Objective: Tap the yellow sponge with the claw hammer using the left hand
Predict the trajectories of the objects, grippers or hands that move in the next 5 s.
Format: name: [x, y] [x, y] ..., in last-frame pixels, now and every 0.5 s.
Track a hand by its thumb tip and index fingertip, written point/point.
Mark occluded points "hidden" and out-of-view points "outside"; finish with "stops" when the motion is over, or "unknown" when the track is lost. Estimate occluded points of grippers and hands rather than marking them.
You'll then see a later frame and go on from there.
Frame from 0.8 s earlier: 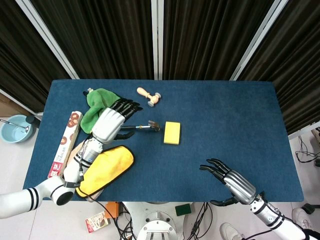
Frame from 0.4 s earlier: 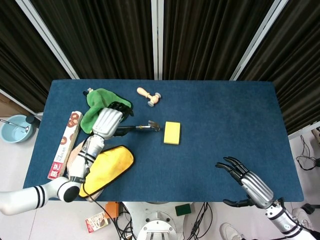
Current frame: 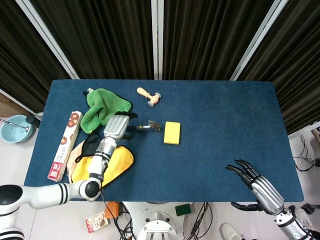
claw hammer: [134, 127] [134, 127] [134, 127] [134, 127] [134, 126] [133, 125] [136, 122] [144, 123] [150, 125] [150, 125] [148, 126]
left robot hand: [134, 135]/[138, 117] [140, 135]/[144, 121] [143, 134]/[146, 123] [143, 132]/[146, 125] [143, 132]/[145, 124] [143, 130]/[145, 122] [146, 129]/[149, 120] [154, 130]/[158, 120] [159, 130]/[165, 121] [159, 130]/[165, 122] [157, 132]/[161, 123]
right robot hand: [231, 203]/[226, 167] [234, 202]/[230, 166] [236, 200]/[232, 165] [237, 199]/[233, 164] [238, 199]/[235, 164] [238, 199]/[235, 164] [237, 199]/[234, 164] [238, 199]/[235, 164] stops

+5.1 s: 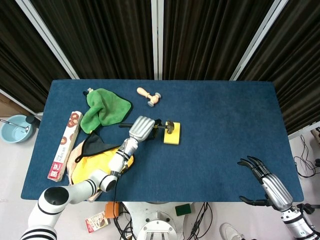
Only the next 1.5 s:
claw hammer: [147, 127] [146, 121] [127, 121] [125, 118]
left robot hand: [157, 132]/[161, 124] [158, 125]/[162, 118] [138, 127]/[141, 118] [126, 131]/[129, 104]
right robot hand: [239, 197]/[237, 163] [241, 197]/[239, 163] [239, 198]/[238, 164] [245, 196]/[244, 161]

